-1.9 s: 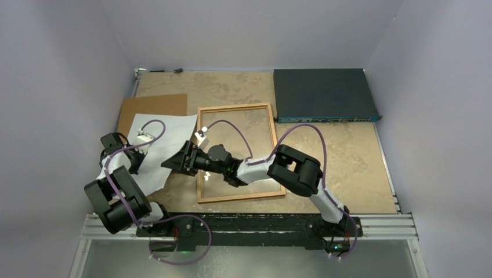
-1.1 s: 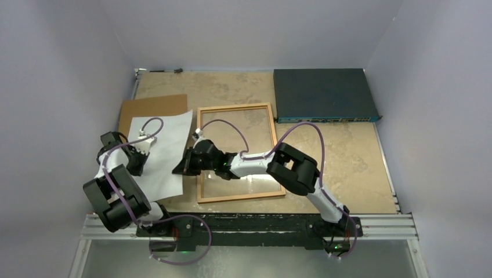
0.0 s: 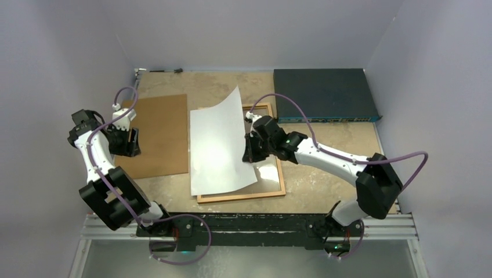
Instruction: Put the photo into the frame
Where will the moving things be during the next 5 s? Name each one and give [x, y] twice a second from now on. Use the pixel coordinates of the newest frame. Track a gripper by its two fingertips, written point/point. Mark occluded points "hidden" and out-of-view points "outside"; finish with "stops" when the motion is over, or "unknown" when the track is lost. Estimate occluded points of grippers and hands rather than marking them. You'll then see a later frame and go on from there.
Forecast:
white photo sheet: [221, 146] [229, 146] [233, 147] [233, 148] [236, 149] stops
robot's left gripper: [128, 149]/[140, 152] [129, 150]/[141, 153] [130, 151]/[142, 154] [130, 153]/[142, 156] [129, 154]/[141, 156] [119, 152]/[133, 154] [104, 146]/[112, 147] [110, 157]/[116, 157] [106, 155]/[110, 156] [113, 160]/[114, 161] [116, 161]/[116, 161]
robot's right gripper: [244, 159]/[244, 159] [254, 158]/[254, 158] [257, 161]/[257, 161] [254, 161]/[255, 161] [250, 160]/[271, 157] [255, 149]/[277, 146] [179, 151]/[200, 144] [174, 163]/[194, 157] [170, 161]/[190, 157] [169, 160]/[189, 158] [166, 161]/[180, 162]

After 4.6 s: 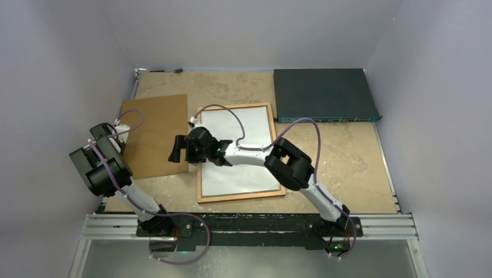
robot's left gripper: [113, 161]/[114, 161] [116, 161]/[116, 161] [115, 160]/[116, 161] [115, 160]/[116, 161] [115, 159]/[116, 160] [117, 159]/[118, 159] [118, 159]/[119, 159] [130, 154]/[131, 154] [137, 155]/[138, 156] [116, 145]/[116, 145] [113, 152]/[114, 152]
robot's right gripper: [170, 160]/[188, 160] [164, 159]/[177, 160] [166, 155]/[187, 154] [173, 157]/[194, 156] [168, 159]/[189, 159] [167, 167]/[185, 169] [163, 163]/[178, 167] [164, 161]/[177, 166] [161, 147]/[181, 150] [174, 160]/[195, 160] [171, 159]/[192, 159]

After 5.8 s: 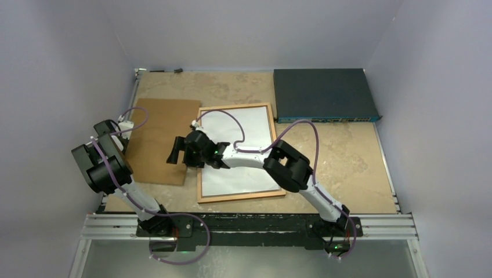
brown backing board: [160, 141] [160, 141] [163, 140] [163, 140] [163, 140] [163, 140] [163, 140] [163, 140] [162, 140] [159, 137] [156, 128]
robot's left gripper: [117, 156]/[118, 156] [118, 156]/[118, 156] [121, 155]/[121, 155] [121, 155]/[122, 155] [121, 155]/[122, 155] [121, 155]/[122, 155] [121, 155]/[122, 155] [121, 155]/[122, 155] [121, 155]/[122, 155] [122, 155]/[122, 155] [128, 147]/[132, 149]
robot's right gripper: [168, 162]/[187, 164] [163, 158]/[178, 162] [171, 154]/[191, 157] [174, 157]/[194, 159] [172, 161]/[191, 164] [167, 156]/[182, 159] [172, 156]/[193, 159] [170, 160]/[191, 162] [173, 163]/[189, 167] [169, 161]/[175, 163] [174, 159]/[174, 159]

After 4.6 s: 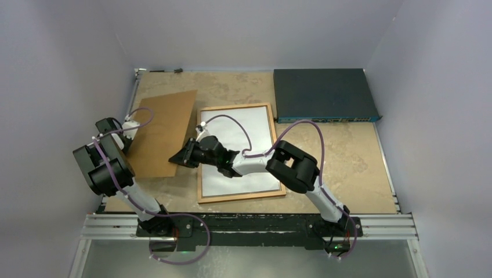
brown backing board: [158, 136] [155, 124] [146, 119] [144, 127] [142, 132] [144, 132] [149, 138] [157, 150] [160, 156] stops
robot's left gripper: [122, 155]/[122, 155] [121, 131]/[132, 135] [125, 90]/[150, 99] [130, 107]/[154, 110] [130, 116]/[150, 115] [138, 117]/[139, 116] [138, 114]/[139, 114] [138, 117]/[139, 117] [132, 139]/[134, 139] [123, 155]/[127, 155] [122, 154]/[126, 155]
robot's right gripper: [169, 160]/[171, 161] [172, 155]/[172, 155] [167, 150]/[168, 150] [164, 141]/[164, 141] [154, 148]/[155, 147] [141, 153]/[142, 152] [123, 178]/[146, 161] [182, 153]/[199, 145] [162, 157]/[184, 151] [170, 162]/[190, 155] [175, 157]/[195, 150]

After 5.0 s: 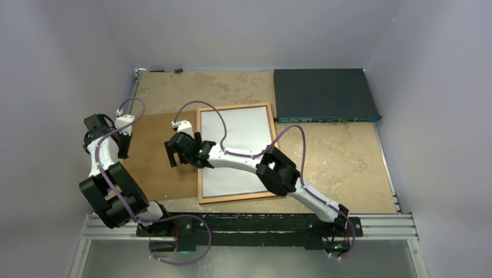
white photo sheet: [238, 151] [238, 152] [238, 152] [237, 141] [235, 130] [234, 122] stops
wooden picture frame: [238, 151] [238, 153] [238, 153] [237, 142] [235, 130] [234, 122] stops
brown backing board: [160, 156] [160, 156] [160, 156] [160, 156] [160, 156] [160, 156] [160, 156] [160, 156] [159, 156] [154, 157] [149, 157]
robot's left gripper: [122, 154]/[126, 155] [127, 150]/[130, 151] [129, 152]/[133, 152] [127, 152]/[131, 153] [125, 154]/[129, 155] [112, 160]/[115, 160] [111, 165]/[113, 165] [113, 166]/[115, 167] stops
robot's right gripper: [175, 158]/[195, 150] [206, 159]/[226, 151] [254, 208]/[260, 206] [254, 196]/[260, 196] [254, 170]/[260, 170] [222, 165]/[238, 163] [175, 164]/[193, 159] [176, 165]/[196, 160] [175, 166]/[196, 161] [169, 170]/[189, 167] [166, 168]/[185, 169]

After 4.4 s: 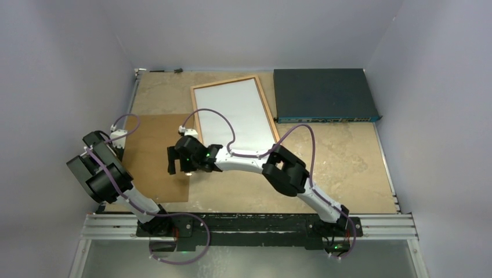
brown backing board: [155, 157] [150, 157] [145, 157] stops
robot's left gripper: [116, 166]/[117, 166] [116, 166]/[117, 166] [116, 164]/[117, 164] [117, 164]/[118, 164] [118, 165]/[119, 165] [125, 164]/[125, 165] [109, 166]/[110, 166] [107, 169]/[108, 169] [106, 169]/[107, 169] [110, 170]/[110, 170] [110, 169]/[111, 169]
robot's right gripper: [169, 171]/[189, 167] [167, 168]/[186, 168] [152, 165]/[169, 166] [141, 159]/[156, 160] [157, 165]/[176, 165] [165, 170]/[184, 171] [165, 170]/[184, 171] [164, 169]/[182, 171] [161, 168]/[179, 171] [161, 168]/[177, 172] [158, 169]/[173, 173]

